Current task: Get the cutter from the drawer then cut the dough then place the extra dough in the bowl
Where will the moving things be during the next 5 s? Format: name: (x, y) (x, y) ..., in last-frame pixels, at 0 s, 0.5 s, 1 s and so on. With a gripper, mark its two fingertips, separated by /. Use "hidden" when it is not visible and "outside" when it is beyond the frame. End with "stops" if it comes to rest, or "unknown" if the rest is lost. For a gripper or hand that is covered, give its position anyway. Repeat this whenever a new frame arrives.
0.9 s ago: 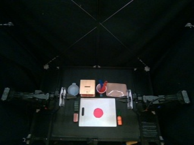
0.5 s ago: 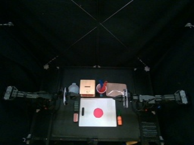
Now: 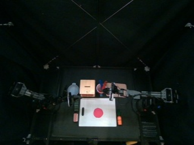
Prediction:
left gripper: (82, 98)/(82, 97) (88, 102)/(88, 101) (90, 101)/(89, 101) (89, 99)/(87, 99) (89, 98)/(86, 97) (89, 97)/(85, 96) (89, 96)/(86, 95) (88, 96)/(87, 96) (88, 96)/(87, 96) (88, 97)/(87, 96) (89, 98)/(87, 97)
right gripper: (102, 90)/(102, 91) (94, 89)/(94, 90) (89, 88)/(89, 89) stops

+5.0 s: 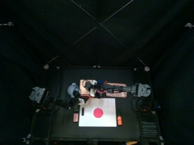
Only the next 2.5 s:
red-fronted wooden drawer: (88, 92) (87, 94) (87, 95) stops
left gripper: (89, 98)/(87, 97) (89, 100)/(87, 99) (89, 101)/(87, 100) (89, 102)/(87, 101) stops

